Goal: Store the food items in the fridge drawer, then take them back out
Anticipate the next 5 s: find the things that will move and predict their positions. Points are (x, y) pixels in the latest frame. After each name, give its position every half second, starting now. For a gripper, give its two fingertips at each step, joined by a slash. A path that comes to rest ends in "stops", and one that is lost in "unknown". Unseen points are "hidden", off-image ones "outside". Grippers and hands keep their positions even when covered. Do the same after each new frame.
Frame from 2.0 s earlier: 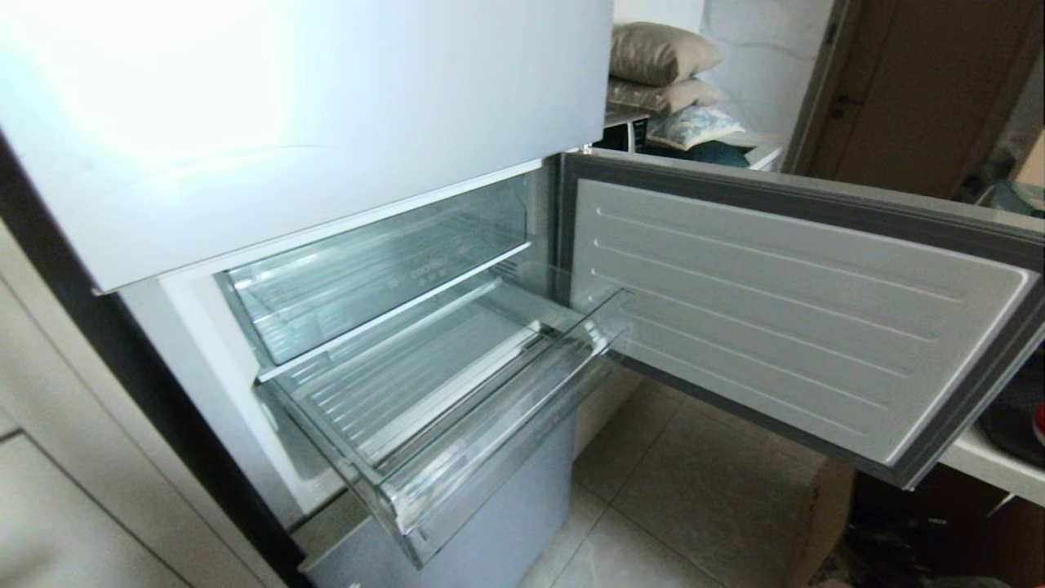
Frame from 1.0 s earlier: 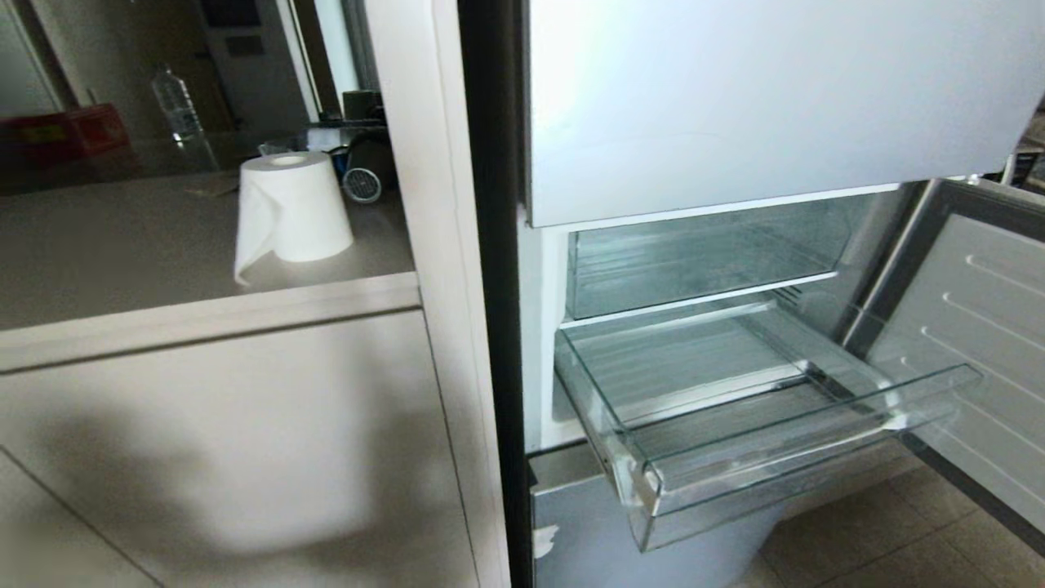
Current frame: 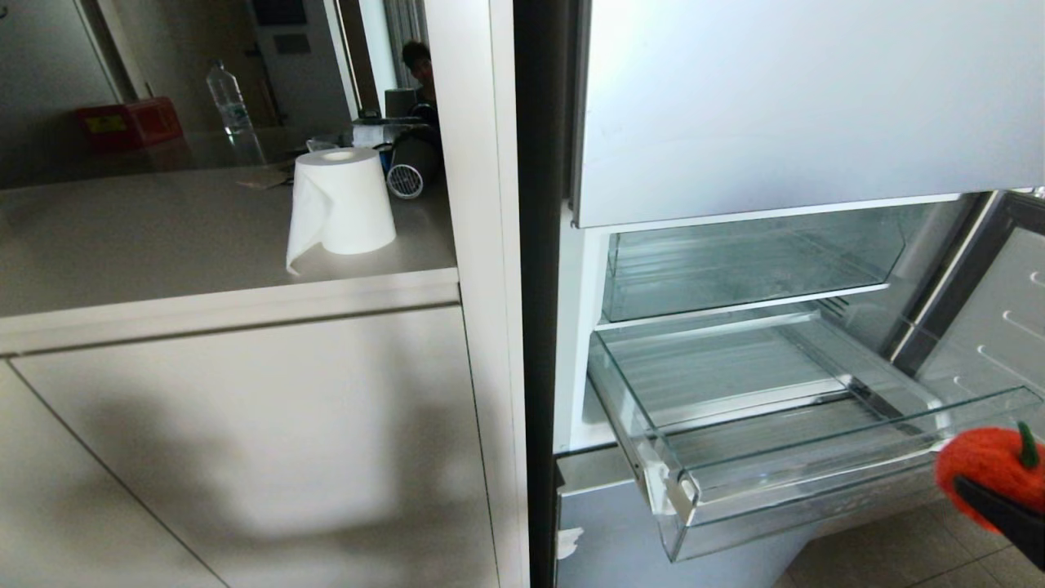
small orange pumpkin: (996, 479) (857, 336) (798, 351) (778, 366) (767, 374) (777, 365) (775, 368) (770, 374) stops
robot's right gripper: (962, 477)/(1026, 461) (823, 328)/(875, 324) (774, 347)/(820, 344) (754, 364)/(796, 362) (747, 371)/(788, 369) (754, 361)/(796, 360) (749, 354)/(790, 353) (738, 360)/(793, 358) (773, 329)/(838, 327) (986, 336)/(988, 336) outside

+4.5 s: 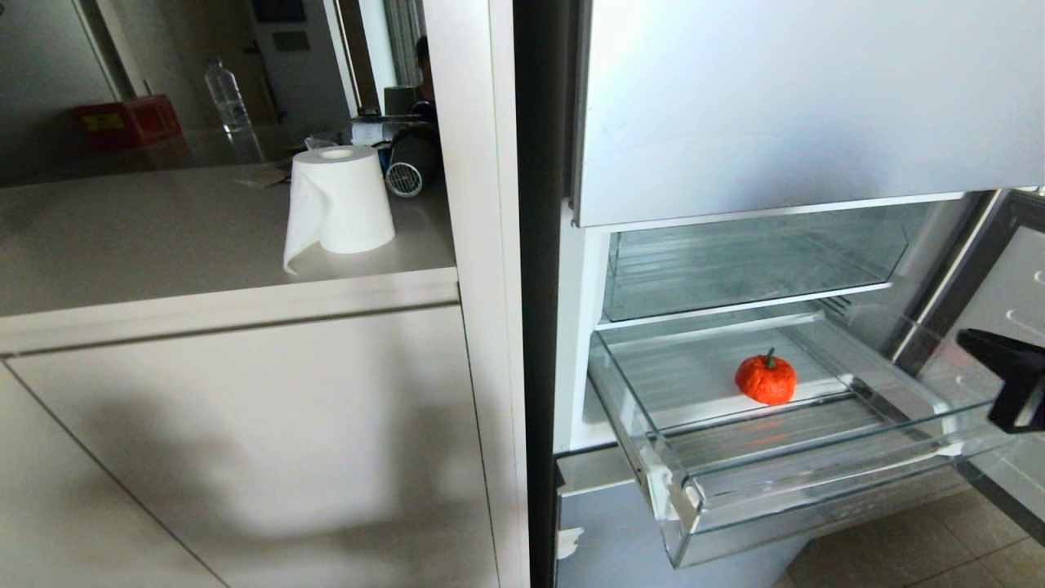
small orange pumpkin: (766, 379) (764, 378) (762, 378) (695, 363) (576, 350) (556, 348) stops
clear plastic fridge drawer: (789, 423) (787, 422) (785, 422) (704, 408) (571, 394) (550, 392) stops
grey fridge door with dark seal: (1001, 356) (1000, 356) (998, 356) (967, 349) (891, 336) (875, 334) stops
robot's right gripper: (968, 332)/(972, 332) outside outside outside outside outside stops

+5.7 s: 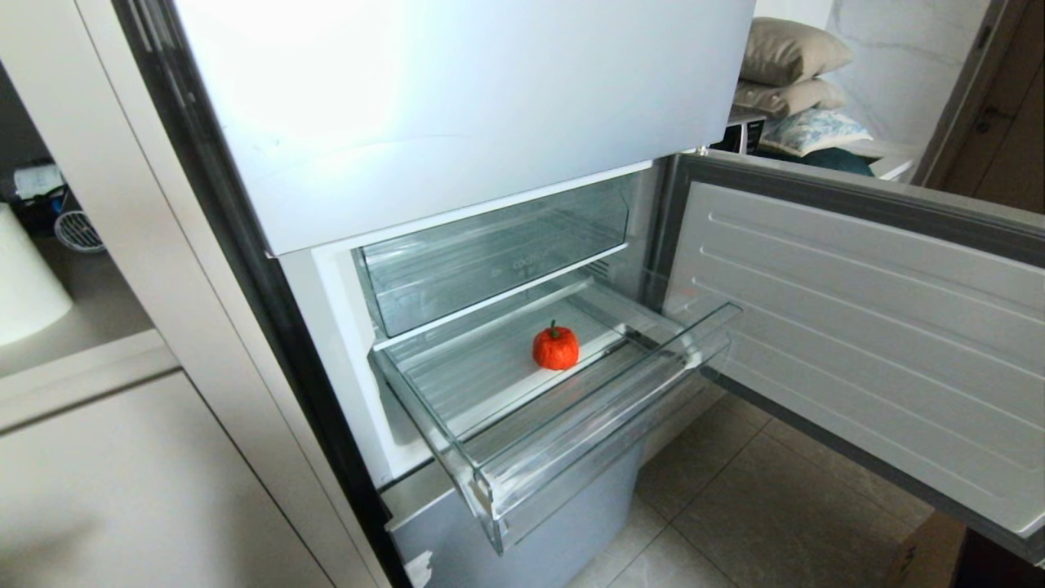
small orange pumpkin: (555, 348) (555, 348) (555, 348) (555, 348) (555, 348) (556, 348) (558, 347) (606, 356) (743, 385) (858, 411) (864, 413)
clear plastic fridge drawer: (549, 392) (549, 392) (549, 392) (549, 392) (549, 392) (549, 392) (552, 391) (604, 401) (754, 431) (879, 458) (885, 461)
grey fridge door with dark seal: (874, 333) (874, 333) (874, 333) (874, 333) (874, 333) (875, 333) (878, 334) (904, 343) (977, 367) (1038, 398) (1040, 408)
robot's right gripper: outside outside outside outside outside outside/(631, 370) outside stops

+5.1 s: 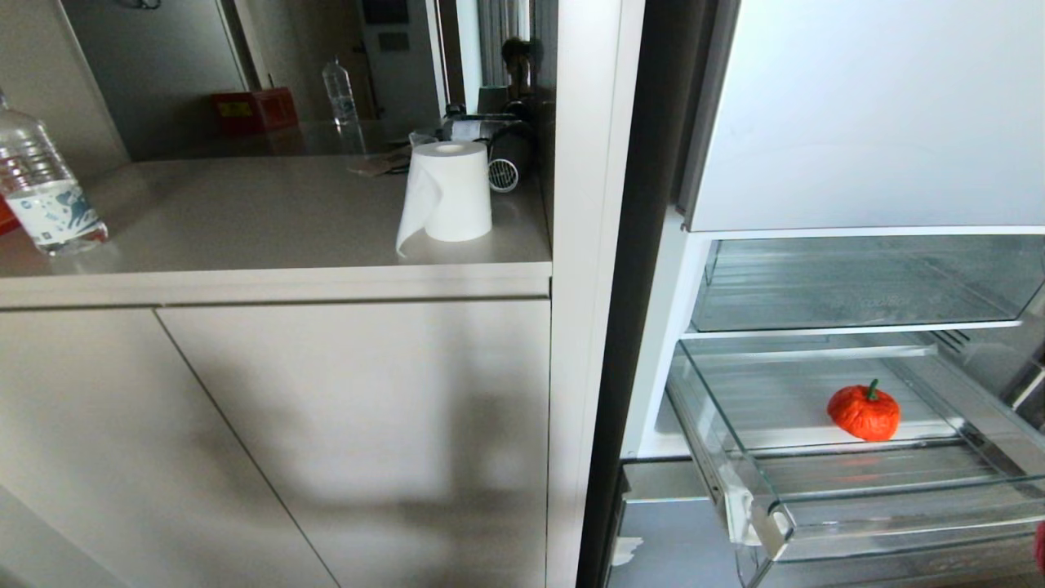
red apple: (1043, 555) (976, 433) (896, 400) (836, 390) (819, 409) (806, 416) (796, 423) (799, 429) (804, 431) (806, 434) (796, 421)
robot's right gripper: outside (931, 415)/(993, 412) (838, 372)/(892, 373) (800, 378)/(850, 379) (787, 399)/(835, 398) (775, 405)/(822, 405) (763, 408)/(820, 406) (766, 398)/(833, 397) (837, 367)/(902, 365) (1009, 450)/(1011, 450) outside

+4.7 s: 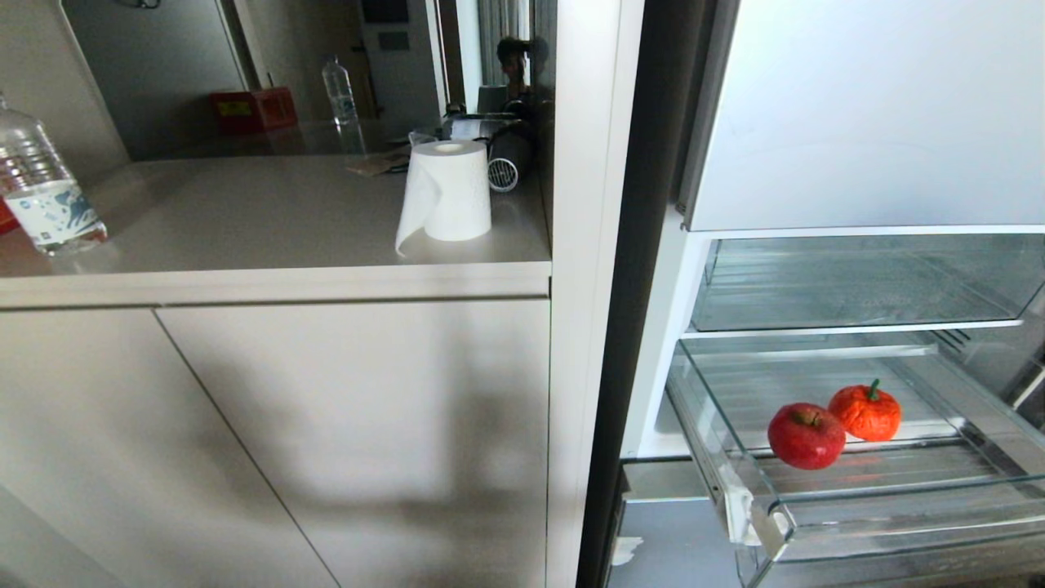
small orange pumpkin: (864, 413) (844, 390) (825, 367) (789, 331) (782, 323) (782, 323) (781, 323) (763, 320) (631, 301) (502, 299) (412, 308)
red apple: (807, 436) (787, 408) (767, 379) (735, 337) (728, 328) (728, 328) (727, 328) (710, 326) (584, 312) (455, 318) (362, 334)
clear plastic fridge drawer: (885, 461) (868, 434) (851, 407) (822, 366) (816, 358) (816, 358) (815, 357) (797, 353) (650, 330) (509, 326) (415, 336)
grey fridge door with dark seal: (1040, 408) hidden hidden hidden hidden (1029, 436) (1028, 435) (1018, 425) (955, 362) (870, 332) (804, 315)
robot's right gripper: (1024, 572)/(1026, 571) (980, 567)/(982, 567) (870, 440)/(872, 440) (840, 420)/(842, 420) (925, 471)/(927, 470) outside outside stops

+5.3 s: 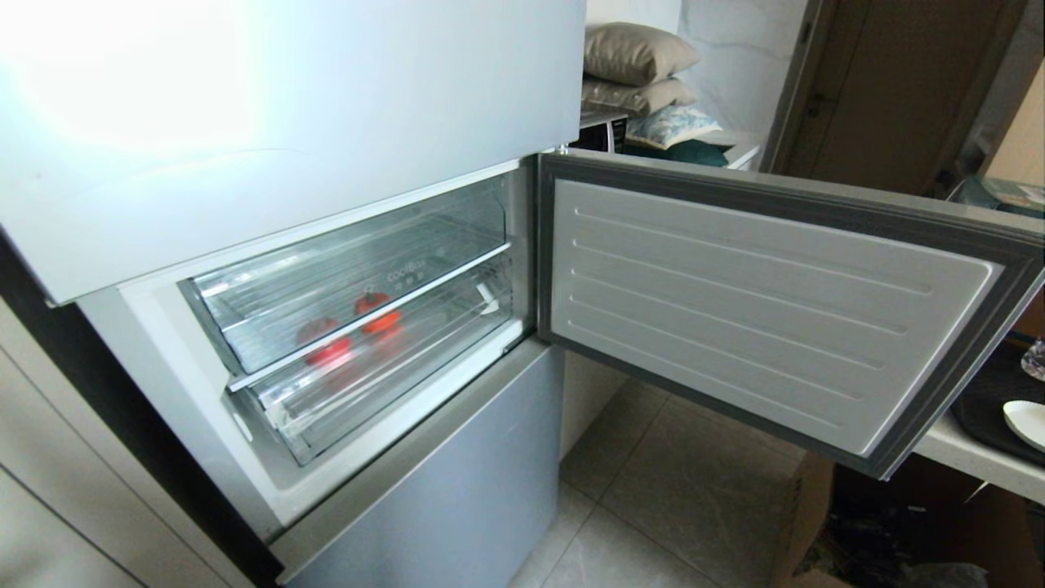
grey fridge door with dark seal: (776, 305) (776, 305) (776, 306) (777, 307) (777, 307) (777, 307) (777, 308) (778, 311) (779, 314) (780, 336) (781, 356)
robot's right gripper: outside outside outside outside outside outside (1043, 298)/(1043, 300) outside outside (1000, 299)/(999, 301) (1036, 332)/(1035, 334)

